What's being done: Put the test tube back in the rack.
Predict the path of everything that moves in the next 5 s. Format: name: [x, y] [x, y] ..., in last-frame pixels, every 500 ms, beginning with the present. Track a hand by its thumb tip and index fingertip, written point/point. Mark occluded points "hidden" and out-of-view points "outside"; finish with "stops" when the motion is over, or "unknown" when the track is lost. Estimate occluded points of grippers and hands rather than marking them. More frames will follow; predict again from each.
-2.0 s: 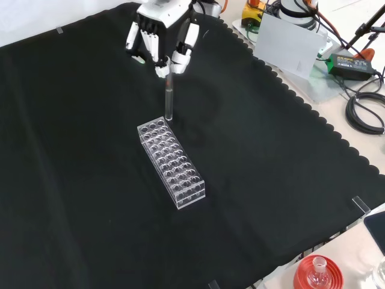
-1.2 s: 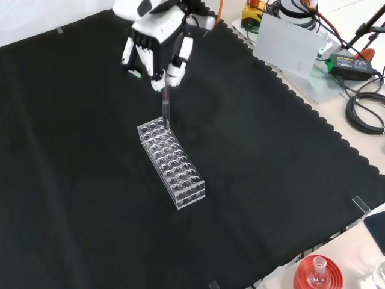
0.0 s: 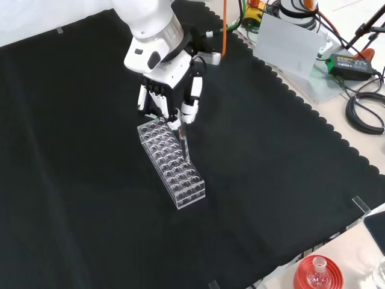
clear test tube: [183, 137] [180, 139] [177, 142] [174, 144] [174, 145] [174, 144] [175, 145] [175, 147] [176, 147] stops
white and black robot hand: [186, 119]/[176, 126] [183, 121]/[172, 128] [180, 124]/[169, 131] [177, 127]/[166, 134] [177, 128]/[167, 135] [177, 127]/[167, 134] [177, 128]/[167, 135] [178, 130]/[167, 137] [178, 130]/[168, 137] [179, 131]/[169, 138] [180, 133]/[170, 140]

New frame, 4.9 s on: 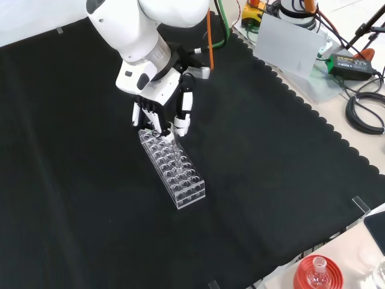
clear test tube: [176, 149] [178, 153] [179, 155] [179, 157] [180, 159] [182, 162] [183, 166] [184, 169] [184, 172] stops
clear acrylic test tube rack: [171, 163] [171, 163] [172, 162] [172, 162] [172, 162] [173, 162] [173, 162] [174, 163] [175, 166] [175, 170] [175, 170]
white and black robot hand: [180, 132]/[170, 139] [182, 137]/[173, 144] [183, 140]/[174, 148] [185, 142]/[174, 149] [186, 144]/[176, 152] [187, 147]/[178, 155] [189, 151]/[179, 158] [190, 153]/[180, 161] [192, 155]/[179, 165] [194, 154]/[176, 168] [192, 149]/[173, 163]

